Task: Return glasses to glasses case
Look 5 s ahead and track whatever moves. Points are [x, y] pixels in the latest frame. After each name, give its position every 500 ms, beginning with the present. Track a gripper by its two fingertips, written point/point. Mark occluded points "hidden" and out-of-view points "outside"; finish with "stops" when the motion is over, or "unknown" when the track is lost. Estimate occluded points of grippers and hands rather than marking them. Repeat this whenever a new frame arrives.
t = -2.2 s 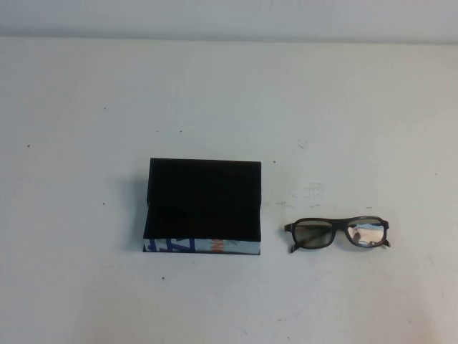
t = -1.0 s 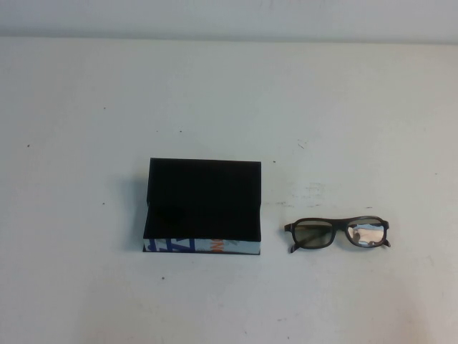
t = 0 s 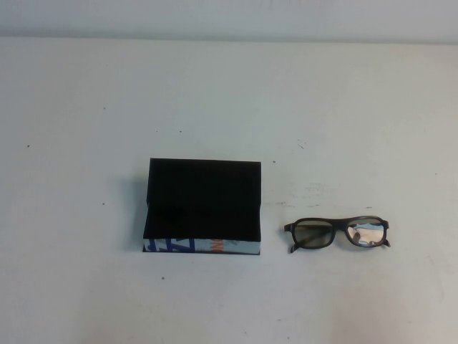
black-framed glasses: [337, 234] [337, 234] [337, 234] [337, 234] [337, 234] [337, 234] [337, 234] [339, 238] [340, 242] [352, 235] [355, 226]
robot's right gripper: outside [439, 295]/[439, 295] [370, 262]/[370, 262] [352, 243]/[348, 222] [346, 238]/[341, 217] [333, 235]/[329, 214] [339, 240]/[334, 220] [338, 243]/[333, 223] [342, 238]/[340, 231] [344, 236]/[343, 234] [367, 226]/[367, 225]

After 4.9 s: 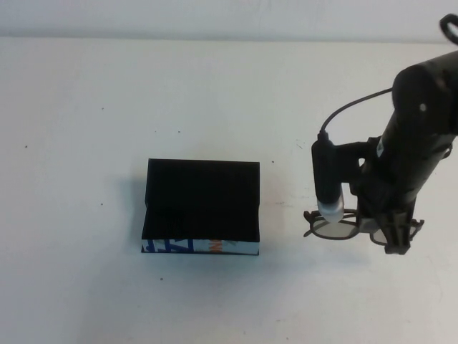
black-framed glasses: [363, 227] [301, 221] [207, 219] [204, 220] [204, 222] [204, 224] stops
robot's left gripper: outside outside outside outside outside outside outside outside outside outside [50, 266]/[50, 266]
robot's right gripper: [363, 228]/[363, 227] [280, 208]/[280, 207] [207, 217]/[207, 216] [205, 222]/[205, 222] [204, 224]/[204, 223] [205, 232]/[204, 223] [210, 200]/[210, 184] [247, 146]/[247, 146] [240, 150]/[240, 150] [234, 151]/[234, 151] [246, 134]/[246, 134]

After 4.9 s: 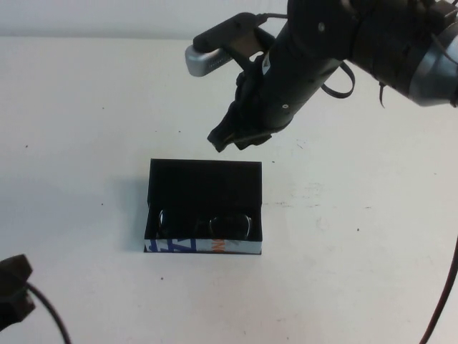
black glasses case with printed side: [205, 206] [205, 206] [205, 206] [205, 206] [205, 206] [205, 207] [205, 209] [204, 213] [201, 224] [200, 231] [200, 231]
robot's left gripper: [18, 266]/[18, 266] [149, 263]/[149, 263] [185, 264]/[185, 264] [175, 258]/[175, 258] [178, 257]/[178, 257] [179, 257]/[179, 257] [179, 257]/[179, 257] [179, 257]/[179, 257] [168, 261]/[168, 261] [132, 240]/[132, 240] [51, 182]/[51, 182]
robot's right gripper: [239, 140]/[239, 140] [258, 133]/[258, 133] [240, 119]/[240, 119] [237, 124]/[237, 124] [229, 125]/[229, 125] [230, 156]/[230, 156] [226, 166]/[226, 166] [205, 164]/[205, 164] [193, 205]/[193, 205] [197, 223]/[197, 223] [200, 225]/[200, 225]

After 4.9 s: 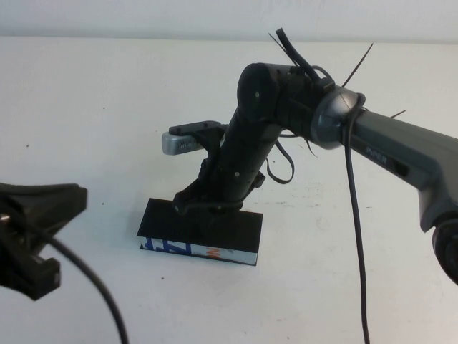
robot's left gripper: [81, 195]/[81, 195] outside outside outside outside outside outside outside outside outside outside
robot's right gripper: [201, 229]/[201, 229] [224, 182]/[224, 182] [339, 250]/[339, 250] [374, 269]/[374, 269] [376, 304]/[376, 304] outside outside stops

